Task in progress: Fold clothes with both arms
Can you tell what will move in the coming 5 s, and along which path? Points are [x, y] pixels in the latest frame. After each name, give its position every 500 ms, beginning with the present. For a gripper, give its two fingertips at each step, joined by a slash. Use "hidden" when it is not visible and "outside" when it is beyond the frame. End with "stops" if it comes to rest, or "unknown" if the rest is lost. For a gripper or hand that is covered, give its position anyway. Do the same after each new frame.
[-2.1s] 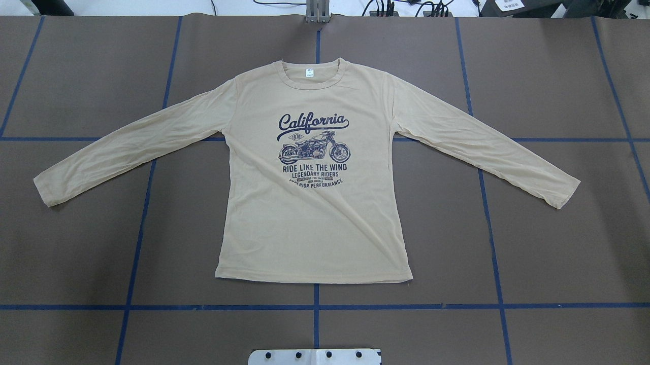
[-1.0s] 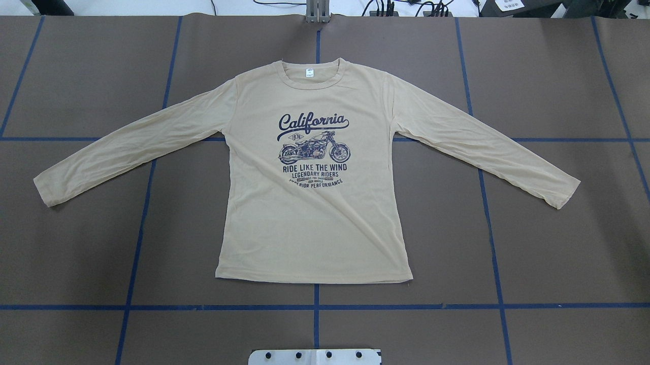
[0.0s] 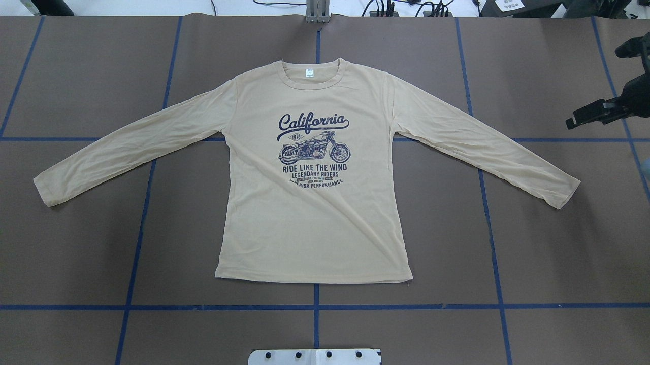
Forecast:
robot's right gripper: [571, 125]/[604, 119] [558, 157]/[589, 154] [548, 172]/[580, 168] [548, 180]/[580, 175] [553, 186]/[585, 182] [552, 189]/[582, 185] [553, 189]/[573, 186] [557, 189]/[563, 188] [557, 184]/[558, 184] [532, 161]/[533, 161] [469, 114]/[470, 114]

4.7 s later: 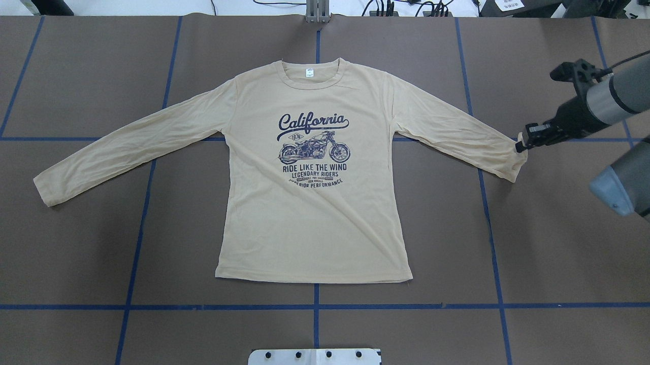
beige long-sleeved shirt: [307, 167] [303, 167] [300, 167] [297, 167] [295, 165] stops
robot's right gripper: [510, 144]/[512, 144] [449, 103]/[450, 103] [403, 72]/[404, 72] [366, 51]/[367, 51] [339, 40]/[341, 40] [321, 34]/[322, 35] [303, 39]/[305, 39] [284, 71]/[285, 71] [270, 86]/[272, 86] [261, 98]/[263, 98] [250, 104]/[258, 104]

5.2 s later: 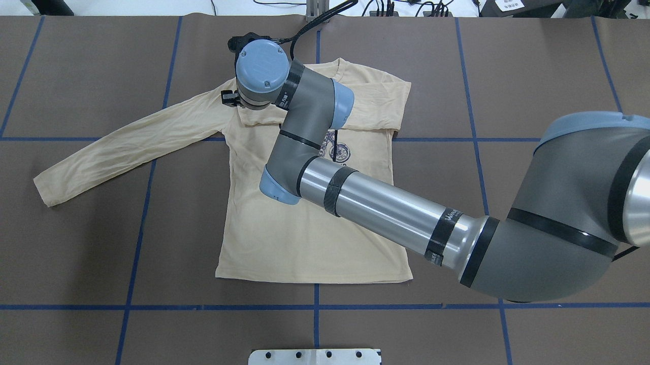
robot's left gripper: outside outside outside [17, 165]/[51, 158] [30, 191]/[65, 183] [29, 194]/[61, 186] [32, 192]/[59, 186] [44, 188]/[58, 185] [55, 186]/[56, 186] [68, 179]/[68, 179] [102, 105]/[103, 104]
robot's right gripper: [239, 103]/[261, 101] [216, 84]/[255, 89] [256, 76]/[296, 84] [318, 89]/[357, 97] [347, 97]/[387, 104] [349, 95]/[389, 102] [351, 92]/[390, 100] [356, 90]/[395, 98] [359, 89]/[398, 98] [389, 81]/[427, 92] [414, 76]/[452, 88]

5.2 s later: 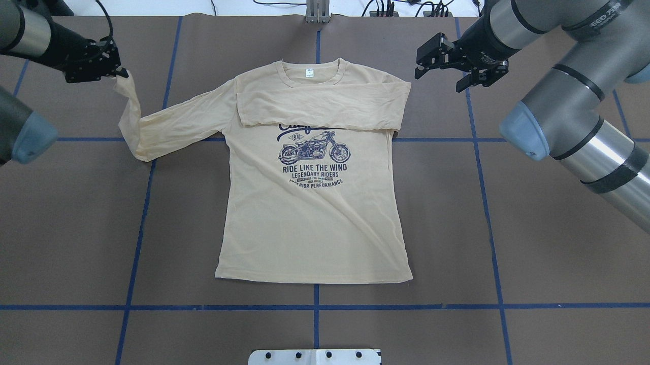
beige long-sleeved shirt: [300, 167] [304, 167] [308, 168] [311, 170] stops
robot's left gripper: [126, 76]/[127, 76] [196, 27]/[197, 27] [280, 18]/[281, 18] [325, 34]/[325, 34] [340, 59]/[340, 59] [354, 91]/[354, 91] [367, 122]/[367, 121] [367, 128]/[382, 106] [338, 132]/[362, 103] [260, 153]/[287, 126] [221, 171]/[253, 147]
robot's right gripper: [417, 76]/[455, 88] [422, 77]/[460, 89] [429, 80]/[466, 92] [453, 91]/[490, 101] [472, 96]/[509, 107] [482, 95]/[519, 106] [485, 94]/[521, 105] [484, 94]/[521, 104] [475, 99]/[512, 110] [428, 142]/[466, 156] [384, 215]/[422, 225]

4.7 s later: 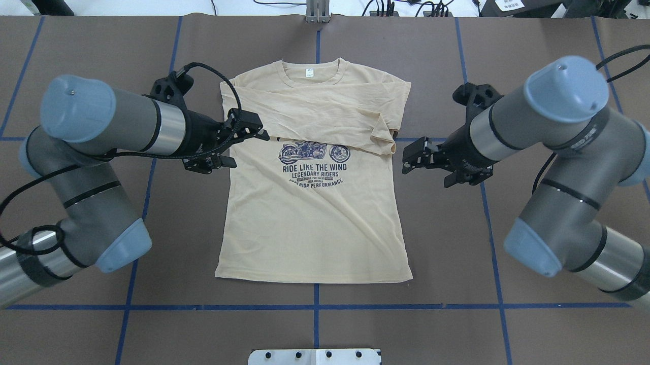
robot's left gripper: [239, 161]/[268, 137] [220, 173]/[252, 148] [222, 174]/[254, 149] [223, 175]/[255, 150] [223, 175]/[255, 150] [222, 175]/[254, 151] [221, 216]/[254, 195] [212, 276]/[250, 259] [207, 282]/[243, 268] [207, 277]/[238, 267] [212, 275]/[236, 267]
robot's right gripper: [407, 169]/[445, 181] [381, 233]/[419, 242] [381, 257]/[418, 264] [384, 262]/[419, 268] [392, 266]/[413, 270] [402, 269]/[403, 269] [396, 267]/[397, 267] [389, 264]/[389, 265] [389, 262]/[389, 262] [390, 259]/[391, 259] [392, 256]/[393, 256]

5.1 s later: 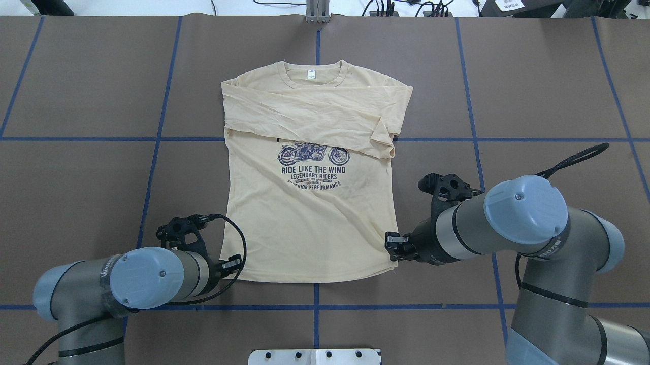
robot's left gripper: [213, 275]/[236, 267] [218, 275]/[238, 268] [222, 273]/[239, 267] [233, 267]/[234, 267] [223, 264]/[234, 260] [203, 272]/[240, 259] [205, 274]/[240, 263] [212, 274]/[236, 266] [216, 274]/[235, 268] [221, 273]/[235, 268] [228, 271]/[230, 270]

